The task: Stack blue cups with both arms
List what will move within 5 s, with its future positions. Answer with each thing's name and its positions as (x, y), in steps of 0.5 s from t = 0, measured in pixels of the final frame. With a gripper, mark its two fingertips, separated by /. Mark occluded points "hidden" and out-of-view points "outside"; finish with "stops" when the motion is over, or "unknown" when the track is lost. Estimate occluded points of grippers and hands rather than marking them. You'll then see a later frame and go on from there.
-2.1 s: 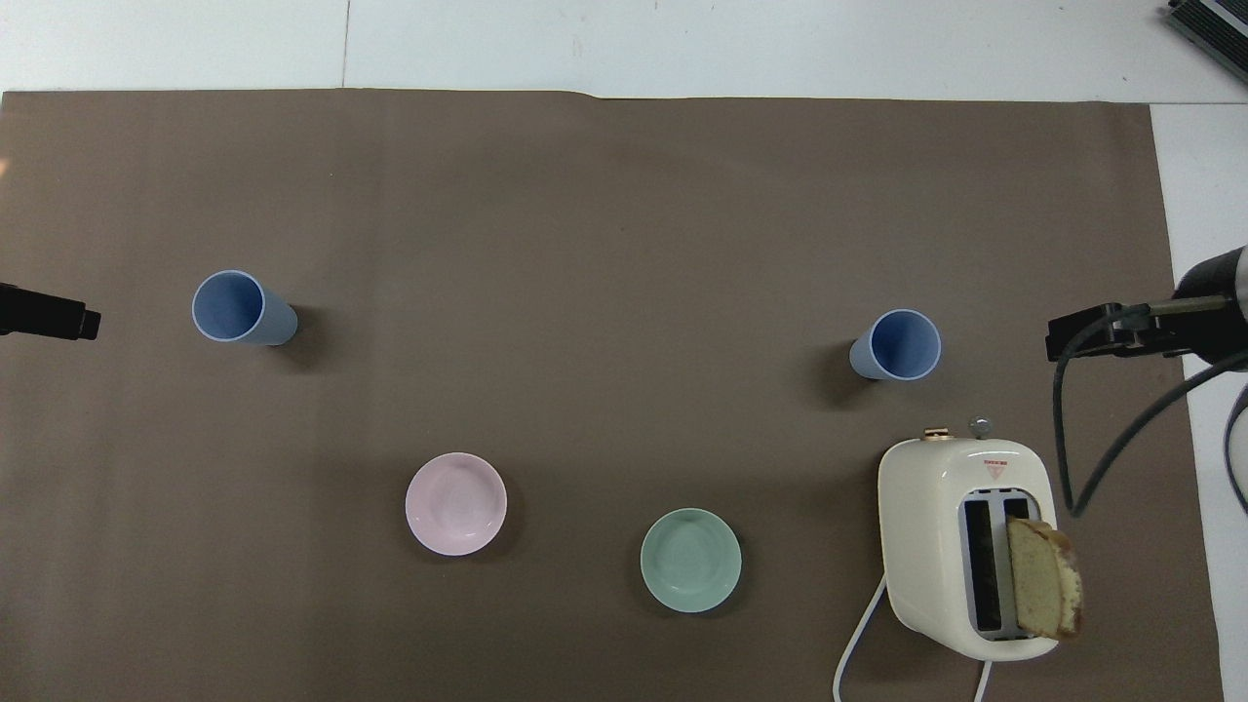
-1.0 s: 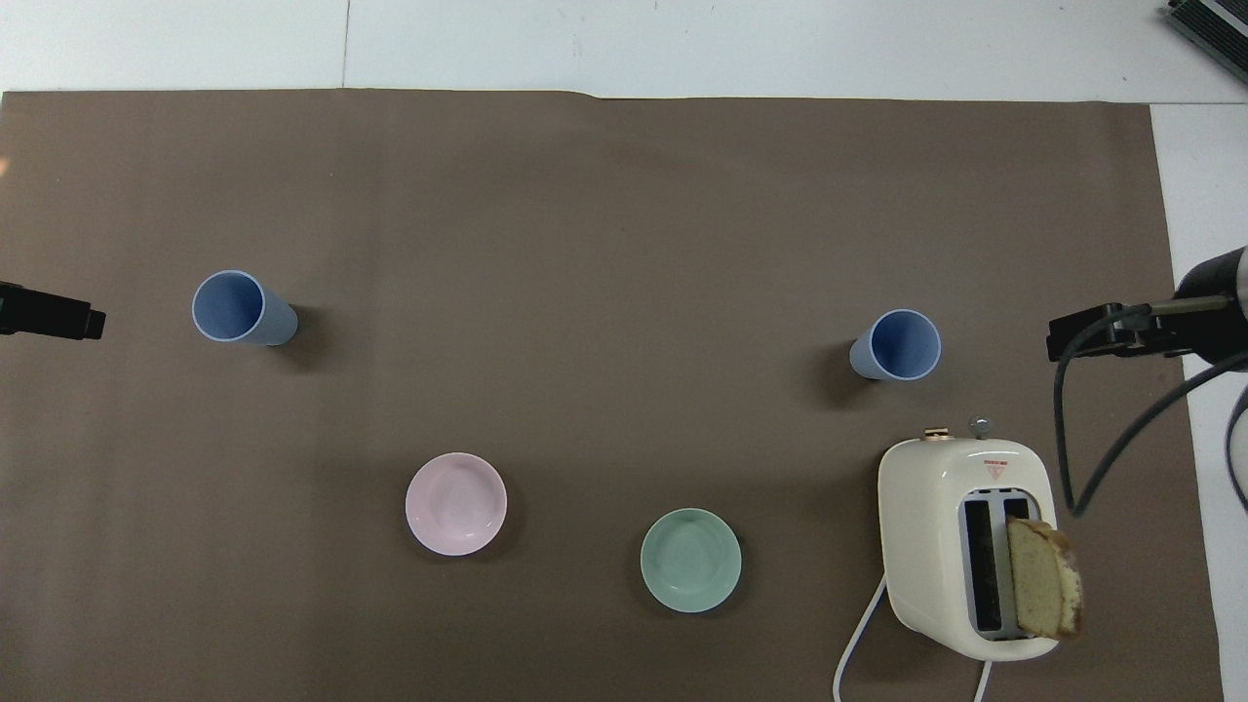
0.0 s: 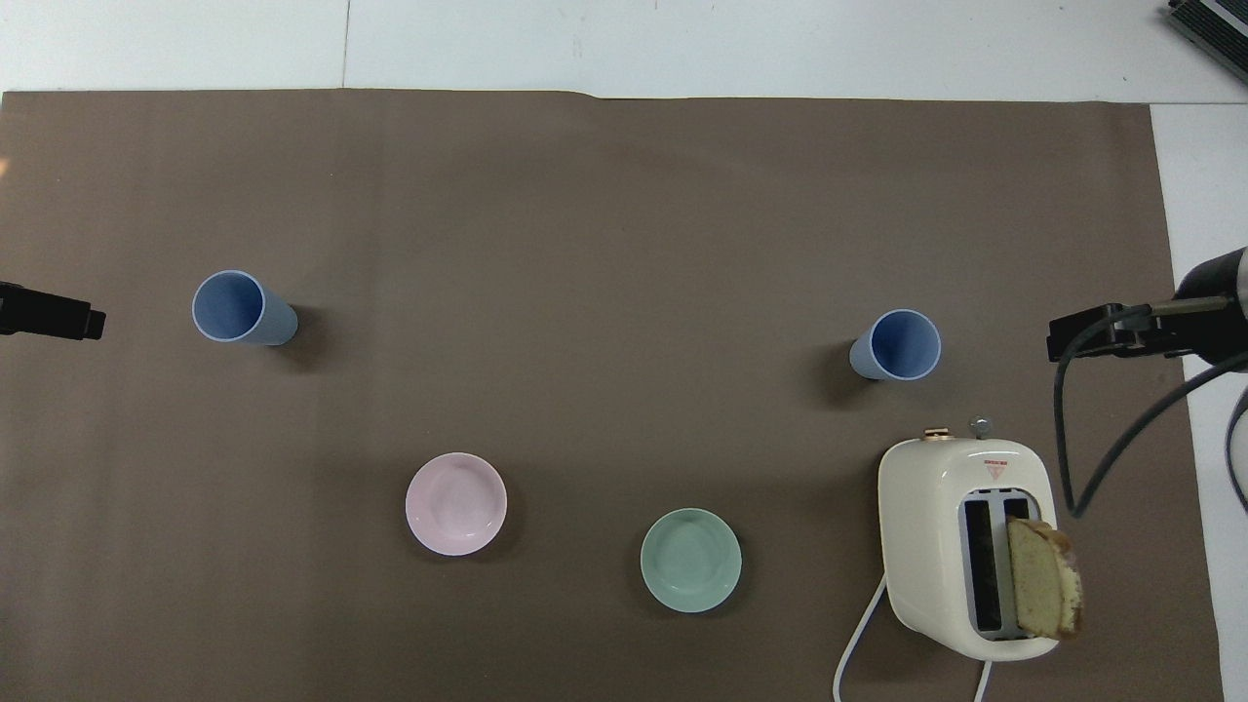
blue cup: (242, 310) (242, 310) (242, 310) (242, 310) (242, 310) (242, 310) (242, 310) (242, 310) (243, 309) (268, 304) (403, 304)
robot's left gripper: (88, 323)/outside (88, 323)/outside (88, 323)/outside (95, 323)/outside (96, 319)/outside (125, 292)/(21, 279) (174, 297)/(83, 288) (211, 305)/(134, 300) (223, 299)/(179, 298) (213, 297)/(209, 297) (372, 298)/(368, 298)

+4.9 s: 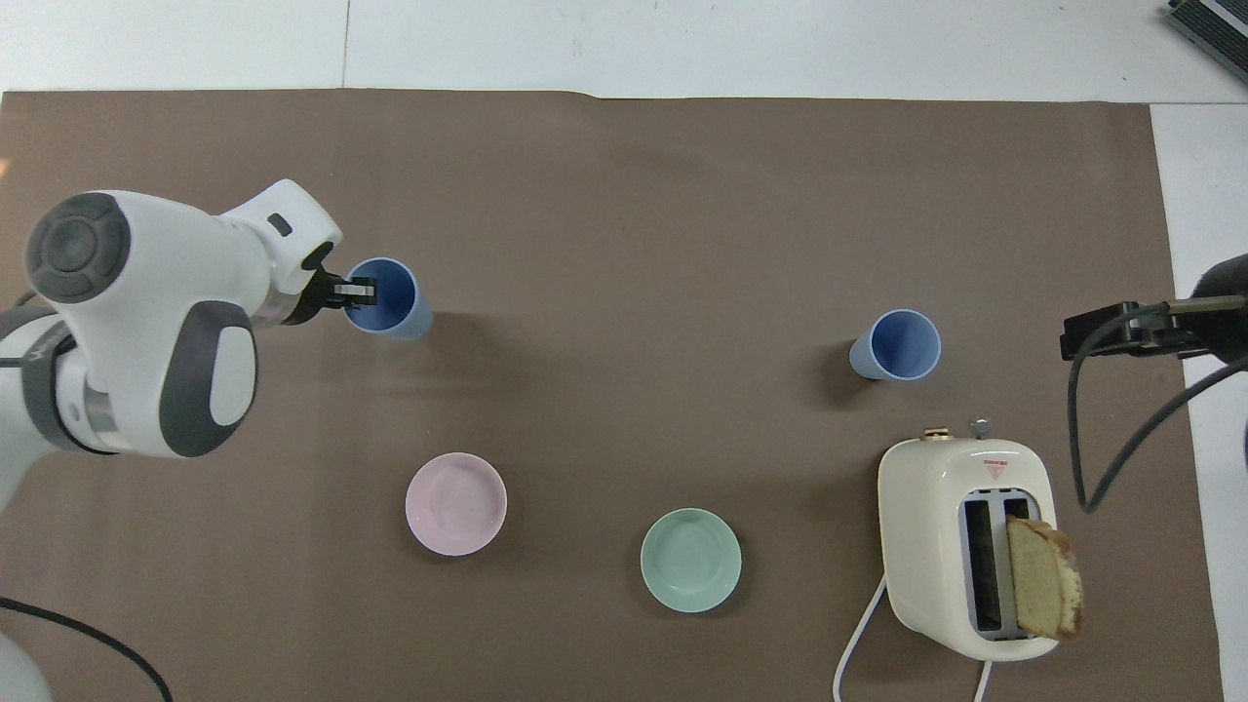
blue cup: (386, 300) (527, 331) (564, 348) stops
blue cup: (897, 345) (897, 345) (897, 345) (897, 345) (897, 345) (897, 345) (897, 345) (897, 345) (897, 345) (899, 317) (837, 289)
robot's left gripper: (349, 294)/(345, 294) (503, 332)/(499, 332) (537, 348)/(533, 348) (555, 351)/(510, 353) (504, 342)/(425, 341) (300, 318)/(210, 309) (143, 289)/(37, 276) (106, 288)/outside (114, 313)/(7, 301) stops
robot's right gripper: (1171, 347)/(1063, 349) (1171, 347)/(1063, 349) (1171, 345)/(1063, 347) (1171, 341)/(1063, 343) (1167, 333)/(1062, 332) (1084, 335)/(995, 335) (1014, 328)/(937, 327) (963, 335)/(893, 334) (937, 336)/(908, 336) (923, 317)/(919, 317) (876, 293)/(872, 293)

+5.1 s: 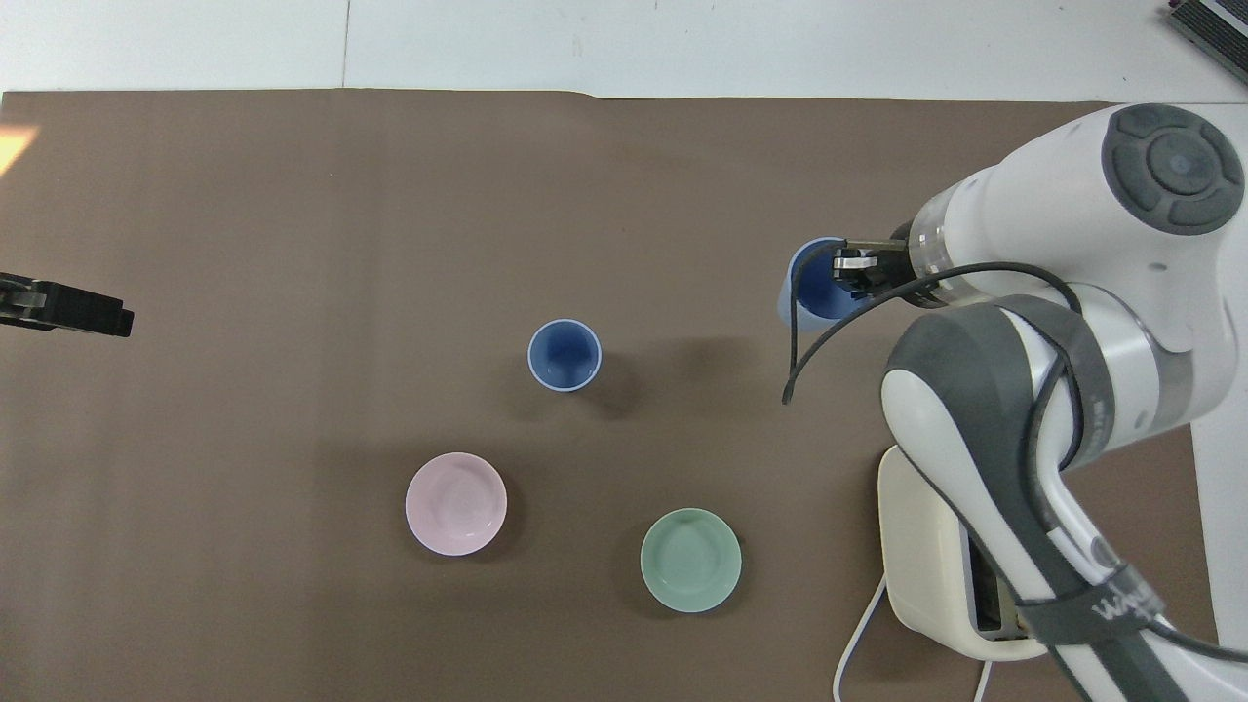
blue cup: (825, 285) (685, 307) (575, 328) (559, 331) (559, 335) (562, 342) (565, 353) stops
robot's right gripper: (859, 290)/(854, 290) (716, 313)/(712, 312) (627, 337)/(623, 336) (600, 337)/(595, 336) (602, 344)/(597, 344) (602, 343)/(598, 343) (618, 346)/(584, 343) (725, 337)/(638, 330) (918, 309)/(814, 307) (1118, 310)/(1001, 303) (1090, 315)/(983, 308)

